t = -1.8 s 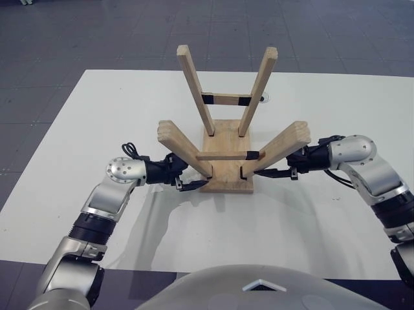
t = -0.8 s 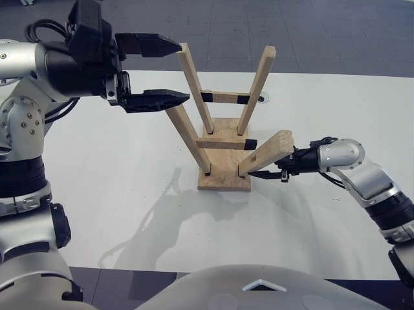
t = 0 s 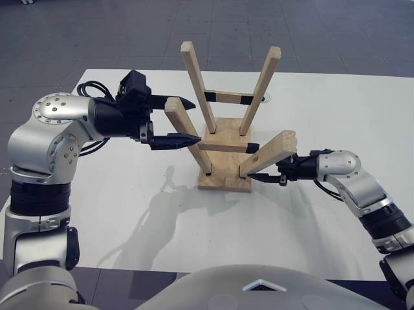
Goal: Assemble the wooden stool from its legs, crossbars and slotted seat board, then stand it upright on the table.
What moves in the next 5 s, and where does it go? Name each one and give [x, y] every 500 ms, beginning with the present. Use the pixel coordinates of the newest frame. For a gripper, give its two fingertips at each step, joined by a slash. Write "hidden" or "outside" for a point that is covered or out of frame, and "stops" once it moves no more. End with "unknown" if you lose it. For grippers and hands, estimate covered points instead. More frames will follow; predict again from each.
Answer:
wooden stool: [228, 127] [228, 128] [227, 130] [223, 129] [221, 125] [222, 124] [229, 120] [237, 118] stops
left gripper: [201, 139]/[196, 107] [198, 142]/[193, 113] [192, 140]/[188, 120] [185, 136]/[181, 117] [181, 130]/[178, 112] [182, 126]/[179, 108] [195, 124]/[191, 105] [207, 126]/[202, 104] [202, 138]/[194, 111] [179, 133]/[163, 113] [144, 117]/[115, 111]
right gripper: [247, 175]/[251, 160] [247, 176]/[251, 160] [247, 178]/[251, 162] [244, 175]/[248, 160] [242, 170]/[246, 155] [242, 168]/[246, 154] [246, 166]/[249, 153] [250, 165]/[253, 150] [252, 162]/[254, 147] stops

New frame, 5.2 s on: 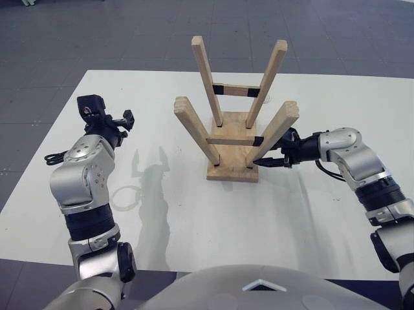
wooden stool: [235, 118] [239, 119] [239, 118] [237, 118] [237, 118] [237, 118] [245, 109] [247, 106] [247, 106] [248, 105] [259, 98]
left gripper: [130, 111]/[96, 110] [203, 137]/[173, 135] [216, 79]/[179, 80] [230, 3]/[186, 6] [233, 57]/[201, 56] [228, 0]/[181, 0] outside [153, 108]/[115, 107] [168, 114]/[133, 114] [174, 118]/[140, 117] [177, 119]/[144, 119]
right gripper: [253, 162]/[255, 147] [256, 163]/[258, 148] [256, 162]/[258, 148] [255, 161]/[257, 147] [254, 161]/[256, 147] [255, 162]/[257, 148] [277, 160]/[279, 151] [315, 63]/[343, 67] [297, 34]/[320, 37] [302, 37]/[321, 40] [338, 13]/[359, 14]

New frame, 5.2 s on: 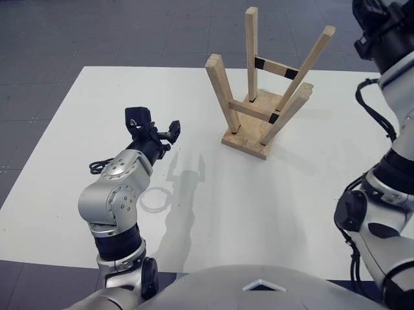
wooden stool: [264, 94] [243, 98] [222, 102] [201, 105] [201, 107] [204, 118] [220, 128] [225, 132] [228, 131] [233, 164] [231, 163]
left gripper: [179, 120]/[146, 120] [160, 118]/[126, 118] [142, 116]/[106, 116] [124, 114]/[86, 114] [192, 131]/[178, 111] [199, 148]/[194, 131] [195, 154]/[194, 140] [197, 154]/[195, 139] [201, 151]/[198, 138] [201, 155]/[202, 146] [185, 116]/[184, 121]
right gripper: [354, 0]/[376, 0] [318, 45]/[335, 40] [282, 90]/[294, 79] [246, 135]/[252, 119] [283, 102]/[293, 83] [279, 113]/[286, 89] [275, 137]/[276, 109] [269, 164]/[267, 130] [263, 160]/[266, 147] [288, 159]/[285, 149] [289, 134]/[284, 145]

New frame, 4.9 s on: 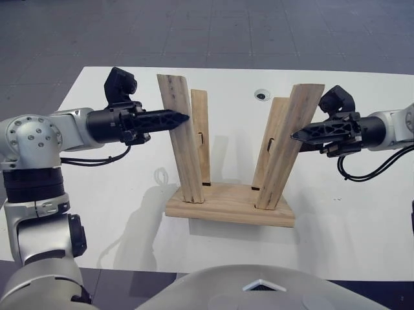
wooden stool: [233, 164] [223, 158] [211, 150] [201, 144] [206, 140] [213, 132] [221, 123] [223, 131] [215, 165] [221, 179] [224, 183]
left gripper: [190, 118]/[188, 123] [169, 107]/[167, 112] [134, 95]/[129, 100] [124, 134]/[116, 128] [166, 198]/[157, 175] [175, 178]/[169, 160] [185, 157]/[180, 145] [164, 112]/[164, 117] [157, 86]/[164, 95] [146, 135]/[148, 131] [146, 192]/[147, 175]
right gripper: [290, 136]/[285, 147] [285, 128]/[279, 139] [285, 135]/[281, 139] [284, 163]/[283, 148] [276, 171]/[275, 149] [272, 160]/[272, 144] [268, 149]/[270, 138] [298, 117]/[294, 123] [308, 54]/[281, 92] [313, 151]/[286, 148] [310, 206]/[291, 174]

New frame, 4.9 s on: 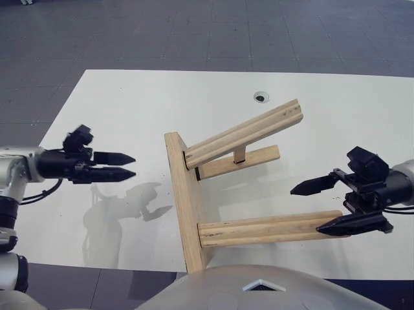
wooden stool: [225, 189] [219, 159] [240, 110] [240, 110] [240, 110] [240, 113] [237, 118] [233, 123] [229, 128] [230, 131] [234, 116]
left gripper: [136, 174]/[136, 160] [184, 263]/[191, 234] [270, 173]/[257, 147] [207, 163]/[199, 136] [209, 155]/[199, 128] [191, 148]/[181, 123] [179, 146]/[171, 125] [181, 147]/[175, 132] [182, 149]/[179, 138] [178, 137]/[177, 135] [172, 85]/[176, 105]
right gripper: [316, 229]/[290, 192] [283, 114]/[294, 99] [308, 67]/[329, 70] [279, 145]/[289, 121] [262, 156]/[273, 134] [258, 151]/[269, 137] [263, 146]/[271, 137] [267, 141]/[273, 133] [272, 136]/[275, 129] [283, 124]/[283, 124] [294, 82]/[287, 103]

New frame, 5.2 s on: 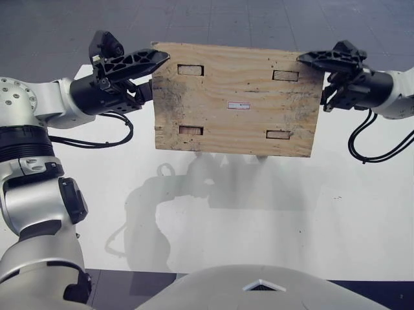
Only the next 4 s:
wooden stool: [236, 105] [239, 114] [238, 124] [249, 148] [247, 139] [246, 136] [246, 136] [244, 136] [241, 136]
left gripper: [170, 56]/[177, 87] [183, 82]/[183, 101] [181, 98]/[181, 114] [177, 125]/[176, 134] [186, 96]/[185, 108] [157, 72]/[159, 86] [118, 52]/[125, 68] [130, 71]/[127, 81] [177, 114]/[154, 114]
right gripper: [297, 59]/[287, 91] [294, 63]/[282, 97] [292, 111]/[288, 120] [311, 125]/[307, 135] [306, 119]/[301, 137] [313, 109]/[306, 129] [326, 99]/[315, 119] [317, 104]/[317, 117] [294, 119]/[315, 121]

